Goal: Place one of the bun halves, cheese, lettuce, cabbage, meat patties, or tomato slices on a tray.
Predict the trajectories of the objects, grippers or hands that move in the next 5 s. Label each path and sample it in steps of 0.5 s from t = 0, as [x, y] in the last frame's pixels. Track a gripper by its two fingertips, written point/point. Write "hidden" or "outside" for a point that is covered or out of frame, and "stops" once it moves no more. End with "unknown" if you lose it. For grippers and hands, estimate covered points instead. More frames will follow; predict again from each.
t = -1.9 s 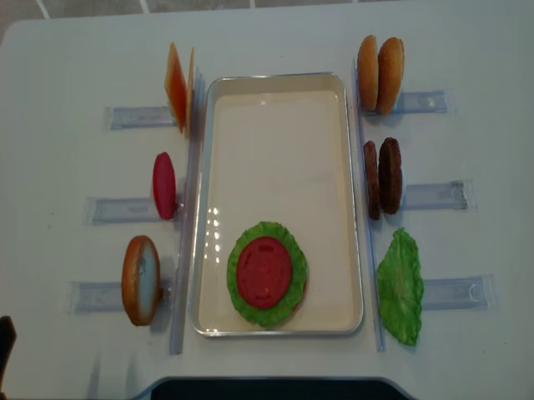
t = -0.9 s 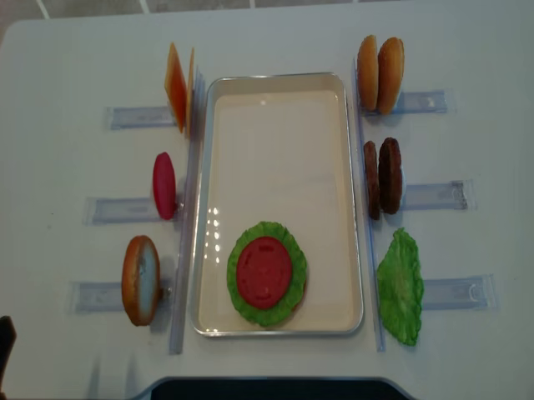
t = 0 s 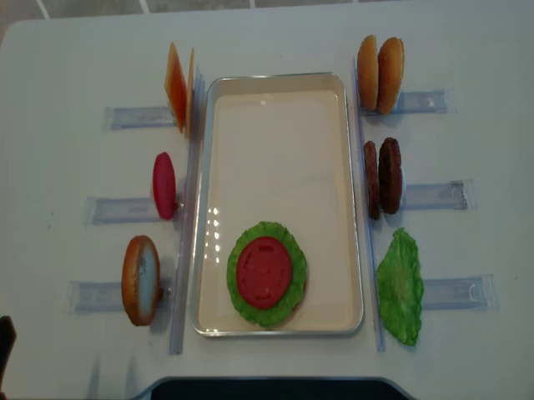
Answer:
right gripper: outside outside outside outside outside [438, 139]/[496, 143] [400, 155]/[461, 157] [362, 172]/[427, 170] [353, 178]/[407, 176] [359, 180]/[395, 179] [365, 181]/[384, 181]

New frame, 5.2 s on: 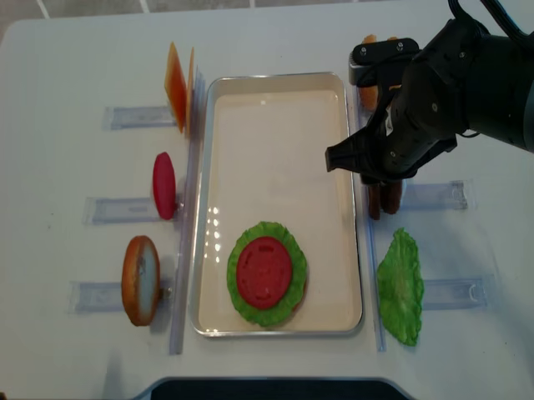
brown meat patty: [373, 180] [374, 170] [375, 160] [346, 175] [296, 206] [249, 237] [249, 265] [249, 270] [254, 266] [258, 269] [259, 270]
right gripper: [367, 182]/[379, 182] [370, 170]/[382, 172] [373, 159]/[385, 162] [348, 173]/[356, 174] [304, 204]/[304, 200] [262, 234]/[255, 227] [261, 261]/[254, 255] [261, 266]/[254, 259] [277, 255]/[256, 247] [302, 242]/[275, 227] [385, 198]/[359, 178]

